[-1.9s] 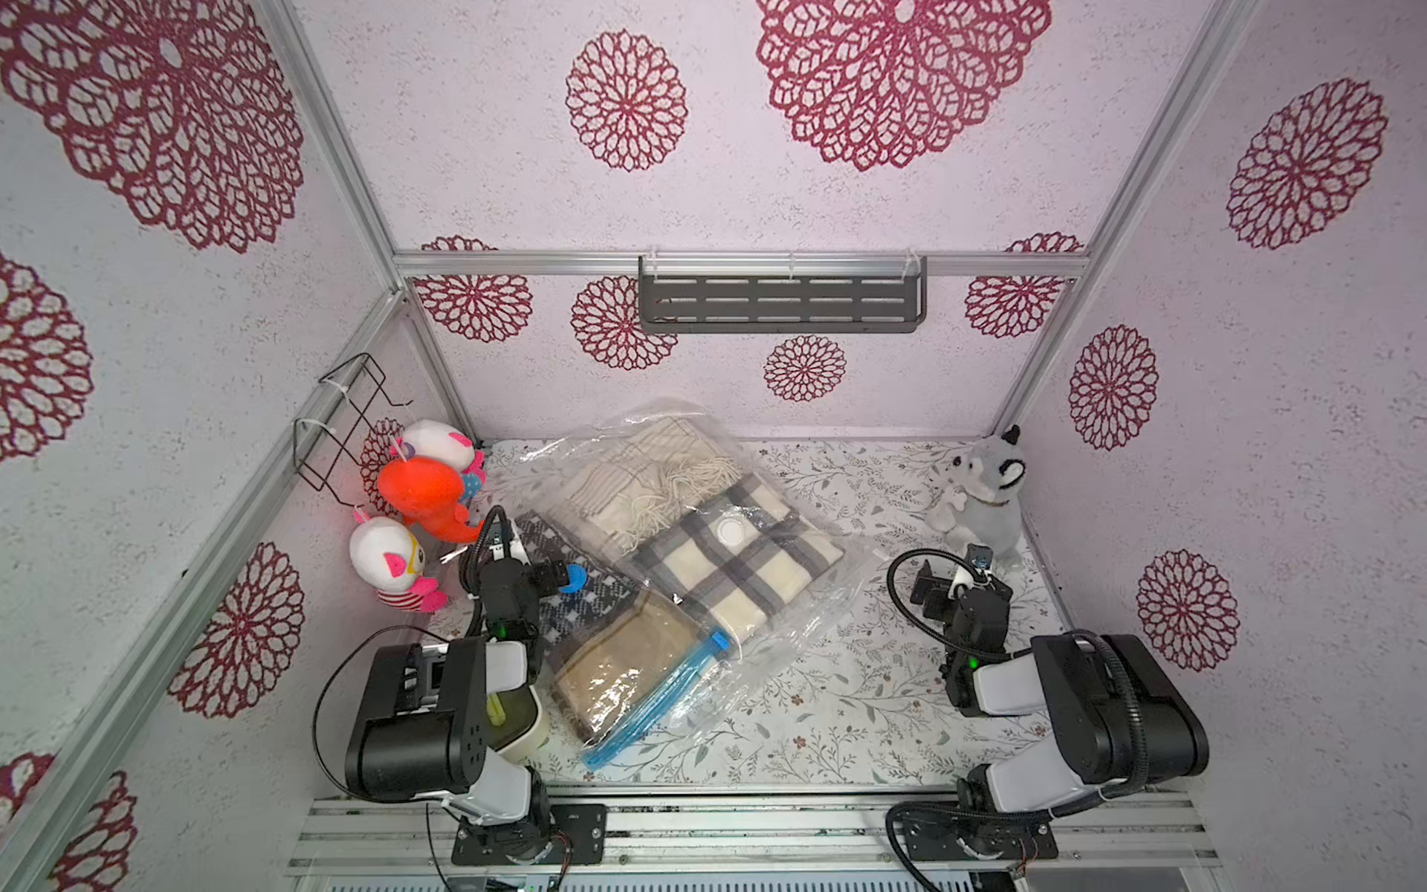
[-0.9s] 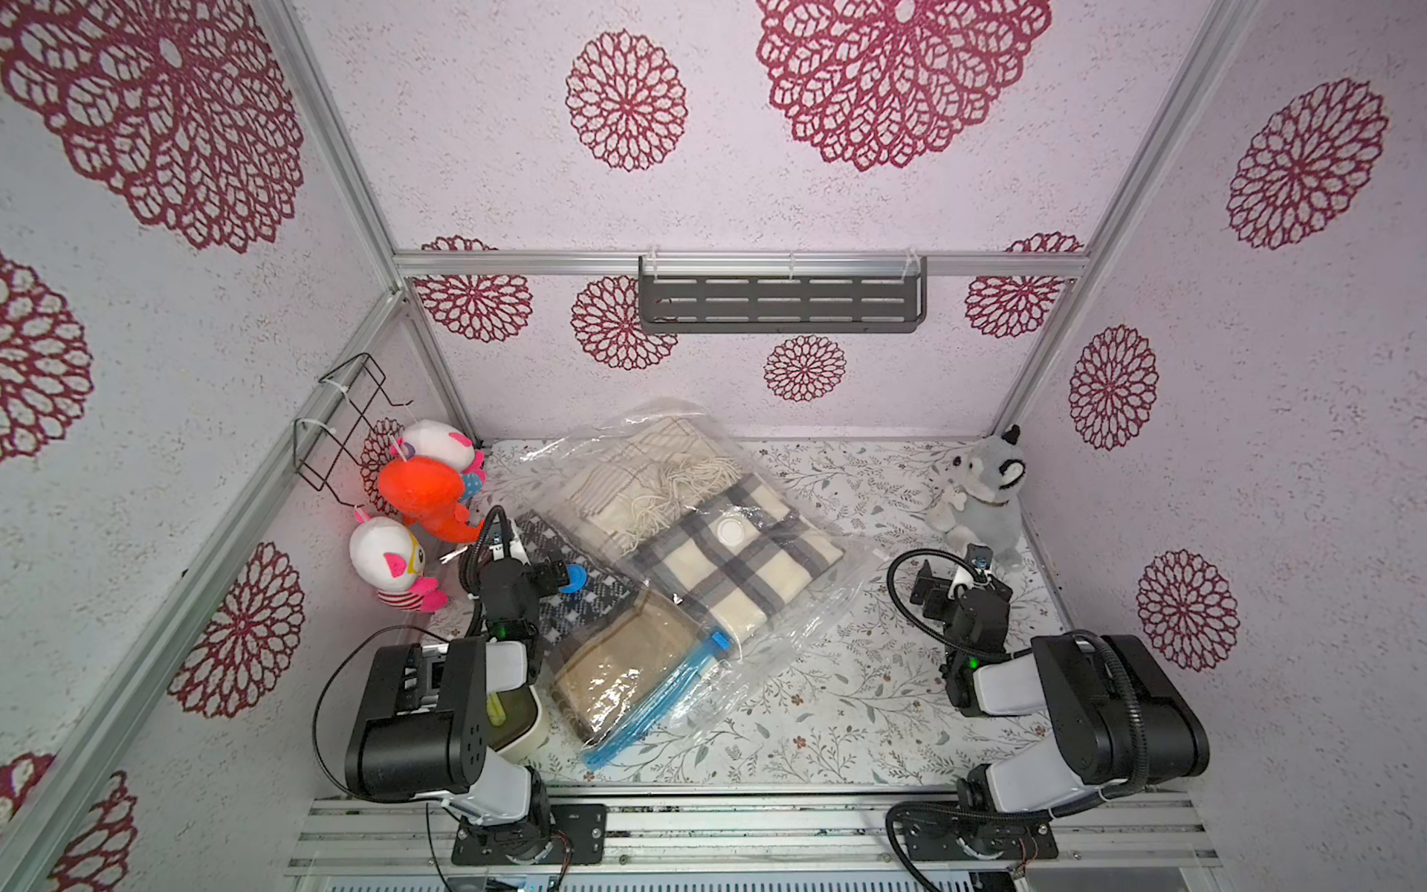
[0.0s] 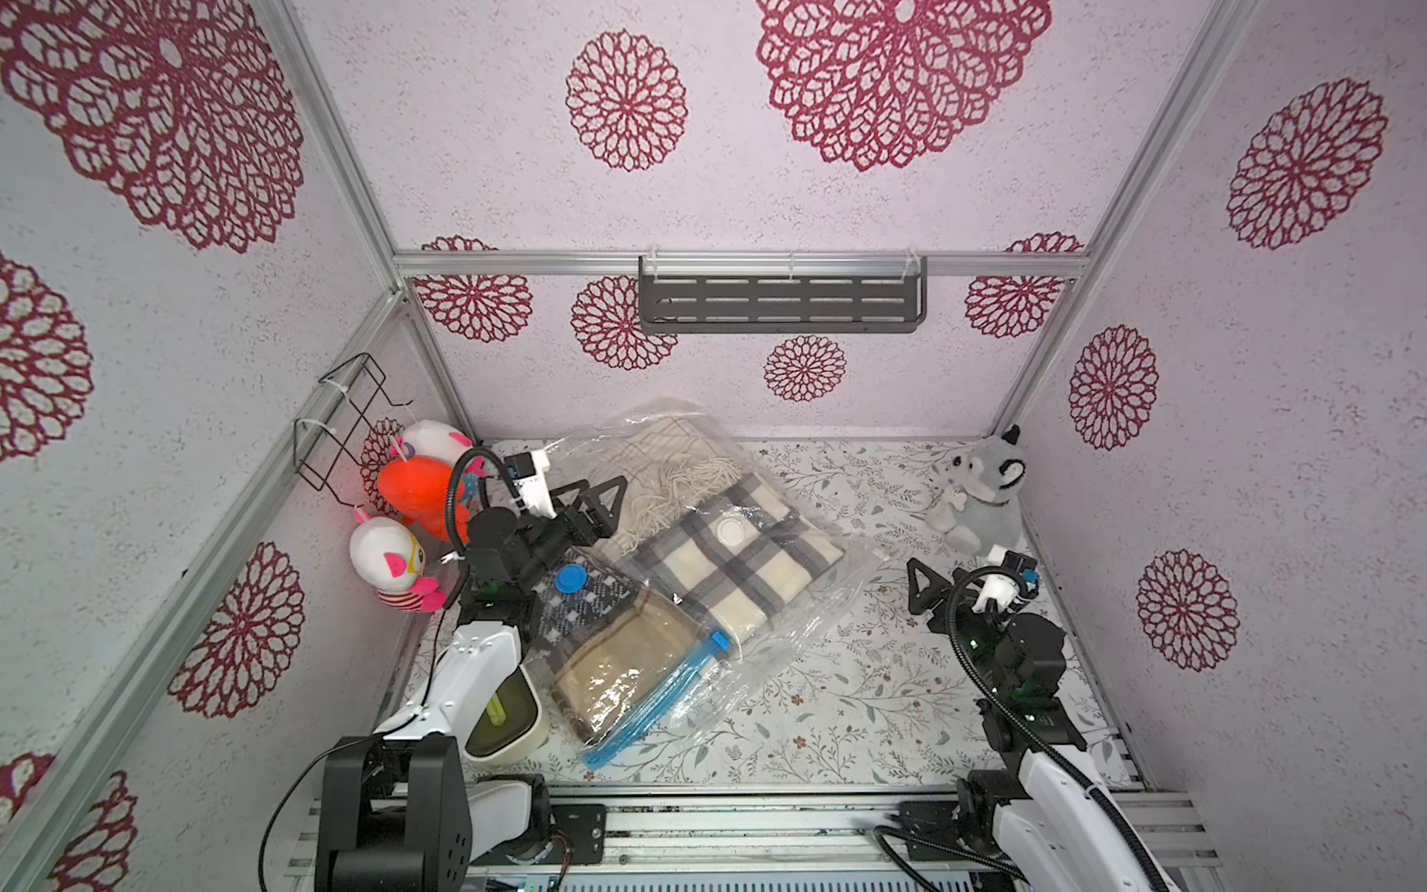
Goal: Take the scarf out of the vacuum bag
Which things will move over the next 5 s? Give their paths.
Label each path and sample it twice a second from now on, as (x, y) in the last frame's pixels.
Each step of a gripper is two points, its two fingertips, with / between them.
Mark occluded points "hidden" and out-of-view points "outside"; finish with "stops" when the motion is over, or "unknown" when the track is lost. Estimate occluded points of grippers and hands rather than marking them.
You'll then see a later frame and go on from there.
grey and cream plaid scarf: (738, 555) (738, 555) (738, 555) (738, 555) (738, 555) (738, 555) (738, 555) (738, 555) (739, 556) (742, 559) (771, 581)
robot's left gripper: (587, 483)/(620, 478) (717, 533)/(763, 552) (785, 603)/(823, 634) (796, 610)/(810, 620) (789, 562)/(790, 563) (786, 551)/(787, 551) (782, 543)/(782, 544) (784, 541)/(785, 542) (786, 538)/(787, 538) (779, 526)/(780, 526) (770, 505)/(770, 506)
robot's right gripper: (911, 561)/(955, 571) (884, 586)/(921, 601) (891, 584)/(928, 602) (896, 594)/(927, 610) (827, 612)/(847, 617) (785, 594)/(795, 602) (777, 596)/(809, 602) (777, 597)/(810, 610) (772, 566)/(801, 583) (773, 569)/(774, 571) (796, 583)/(798, 584)

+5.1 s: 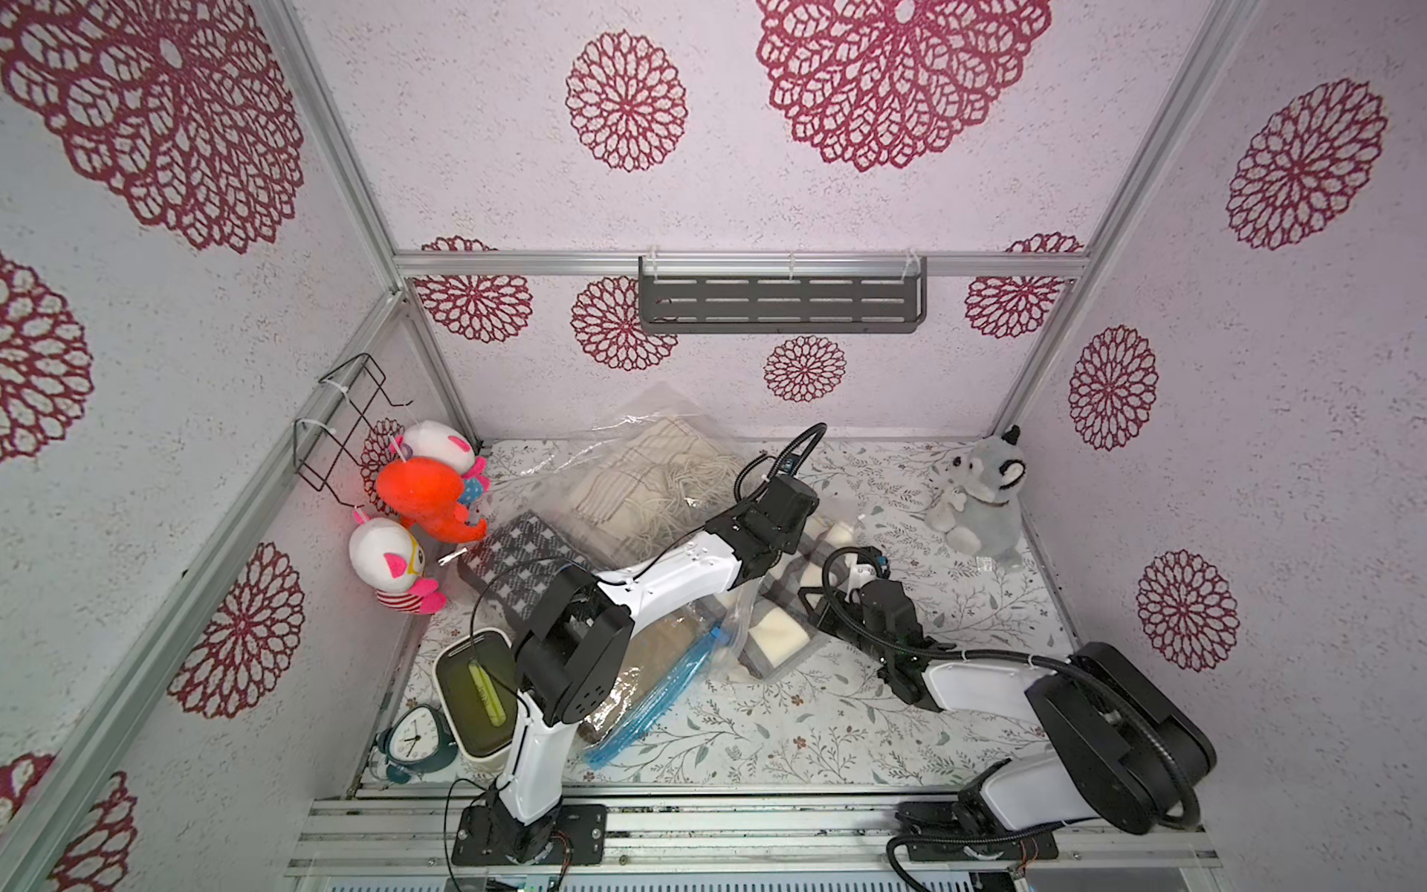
grey and cream plaid scarf: (778, 586) (809, 609) (836, 633) (854, 649) (883, 647) (903, 636) (912, 629) (907, 613) (905, 622) (909, 636) (906, 618)
robot's left gripper: (771, 506)/(772, 506) (767, 509)/(768, 509) (751, 511)/(752, 511) (744, 509)/(745, 509) (733, 502)/(734, 502) (716, 496)/(717, 497) (681, 495)/(682, 495) (702, 493)/(703, 493) (723, 495)/(724, 495) (725, 500)/(725, 500) (710, 507)/(711, 507)
robot's right gripper: (800, 591)/(803, 593) (841, 628)/(844, 629) (885, 641)/(888, 644) (915, 645)/(919, 647) (946, 630)/(950, 633) (972, 612)/(977, 614) (967, 606)/(972, 608) (925, 564)/(966, 581) (891, 544)/(910, 551) (878, 593)/(899, 600) (871, 550)/(891, 557)

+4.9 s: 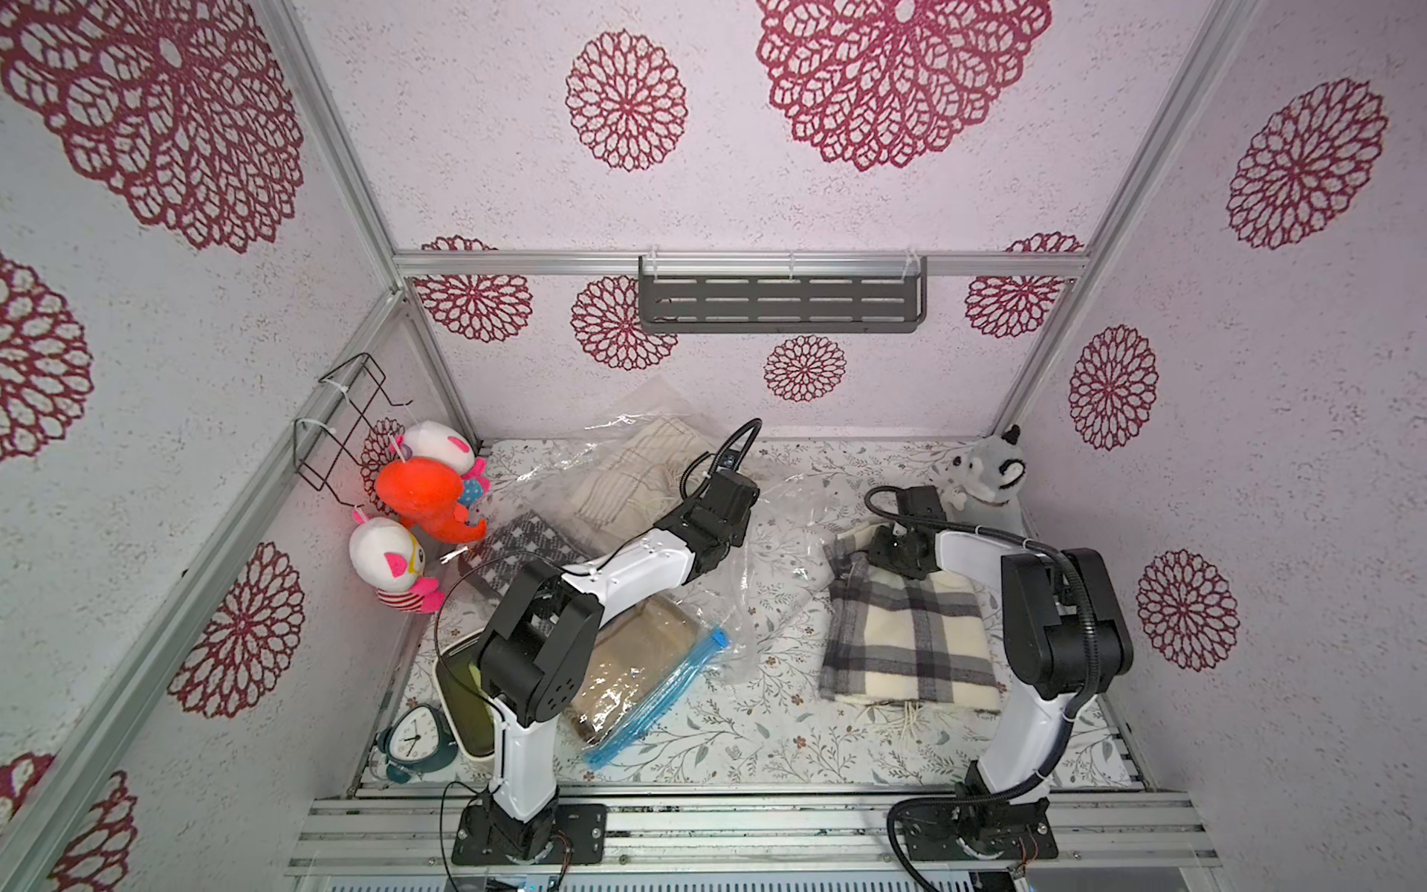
grey and cream plaid scarf: (907, 627) (899, 584) (896, 580) (896, 578) (890, 551) (887, 531) stops
robot's left gripper: (719, 504)/(720, 504) (686, 503)/(686, 503) (703, 493)/(703, 494) (729, 499)/(729, 499) (714, 494)/(714, 494) (711, 496)/(712, 496) (713, 493)/(714, 493) (714, 495)/(715, 495) (708, 490)/(708, 490) (702, 474)/(703, 474) (734, 490)/(735, 490)
robot's right gripper: (873, 556)/(892, 563) (859, 522)/(882, 529) (841, 500)/(865, 506) (876, 554)/(903, 561) (861, 535)/(886, 540) (859, 517)/(884, 520) (883, 545)/(908, 551) (900, 556)/(925, 564) (833, 518)/(854, 522) (836, 527)/(858, 532) (838, 509)/(861, 517)

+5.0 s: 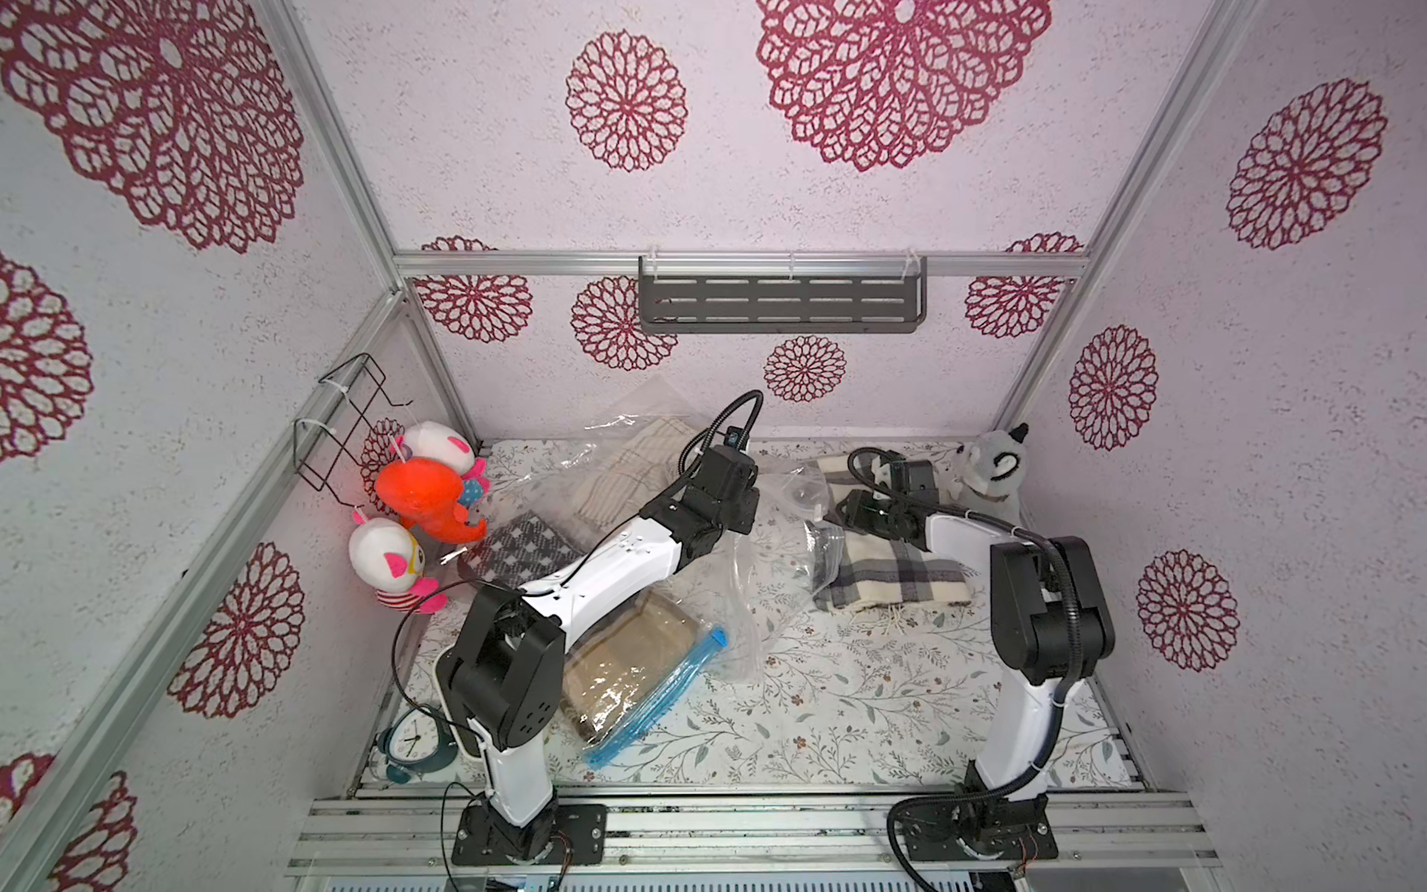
cream fringed scarf: (647, 482) (647, 482) (647, 482) (647, 482) (647, 482) (647, 482) (653, 494) (660, 508) stops
robot's left gripper: (734, 490)/(735, 490) (745, 497)/(746, 497) (770, 488)/(770, 488) (766, 480)/(767, 480) (769, 474)/(770, 475) (767, 477)/(767, 477) (748, 481)/(753, 482) (626, 454)/(680, 451) (606, 449)/(659, 441) (581, 443)/(626, 429) (655, 488)/(695, 483)
robot's right gripper: (838, 509)/(861, 517) (855, 515)/(880, 521) (766, 565)/(786, 566) (709, 535)/(730, 539) (680, 500)/(710, 513) (665, 487)/(685, 498) (674, 500)/(676, 501) (695, 517)/(696, 518) stops

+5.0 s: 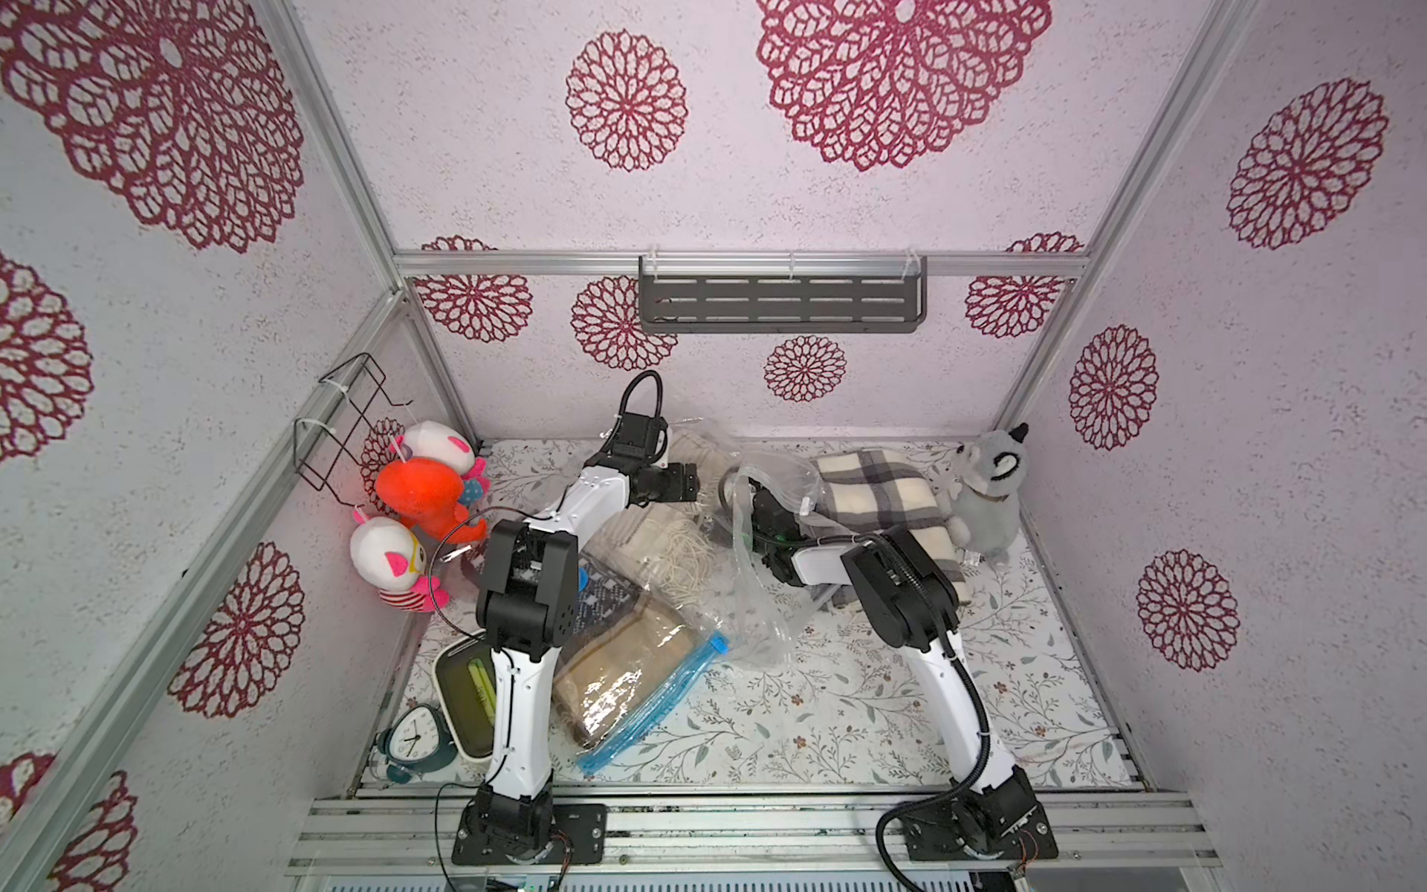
cream fringed scarf: (662, 513) (662, 513) (662, 513) (666, 518) (667, 520) (665, 520) (664, 520) (664, 522) (676, 535) (687, 548) (695, 556)
robot's left gripper: (655, 488)/(695, 483) (661, 488)/(684, 486) (673, 491)/(694, 490) (677, 497)/(677, 497) (627, 466)/(649, 461) (693, 456)/(736, 457) (726, 482)/(773, 499) (747, 501)/(747, 501) (736, 472)/(736, 472) (708, 473)/(708, 473) (700, 481)/(715, 482)
robot's right gripper: (695, 519)/(696, 520) (695, 519)/(696, 520) (694, 519)/(695, 520) (700, 527)/(701, 528) (709, 533)/(711, 533) (707, 532)/(708, 533) (706, 532)/(708, 533) (708, 536)/(709, 536) (719, 545)/(721, 546) (734, 554)/(737, 554) (743, 560)/(745, 560)

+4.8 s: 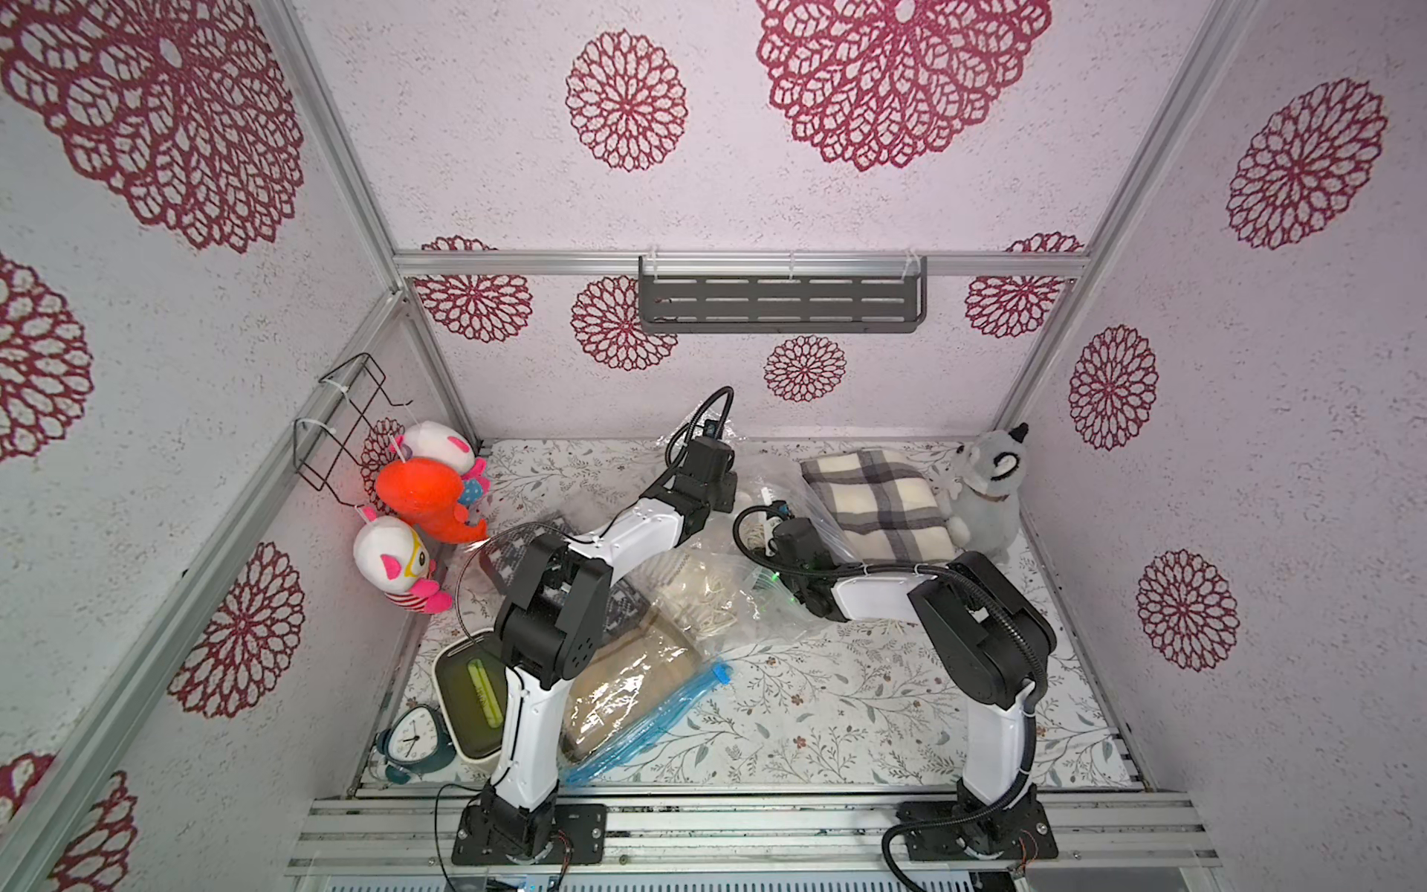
large clear vacuum bag: (713, 540) (728, 545) (737, 549) (741, 550) (744, 551) (761, 553) (767, 553) (770, 555) (774, 558) (779, 560) (768, 554)
cream fringed scarf: (693, 555) (698, 558) (701, 560) (704, 560) (706, 560) (719, 562) stops
robot's left gripper: (710, 475)/(711, 475) (658, 458)/(708, 458) (666, 508)/(710, 514) (683, 509)/(713, 516) (697, 515)/(698, 515) (636, 496)/(649, 494) (648, 442)/(684, 438) (656, 466)/(688, 452) (663, 446)/(703, 442) (676, 482)/(712, 476) (670, 480)/(700, 474)
robot's right gripper: (743, 559)/(745, 559) (747, 560)/(749, 560) (752, 555)/(754, 555) (752, 555)/(754, 555) (754, 555)/(756, 555) (783, 568)/(785, 567) (783, 568)/(785, 568) (775, 564)/(777, 564) (774, 557)/(798, 555) (794, 537)/(837, 540) (781, 511)/(813, 520)

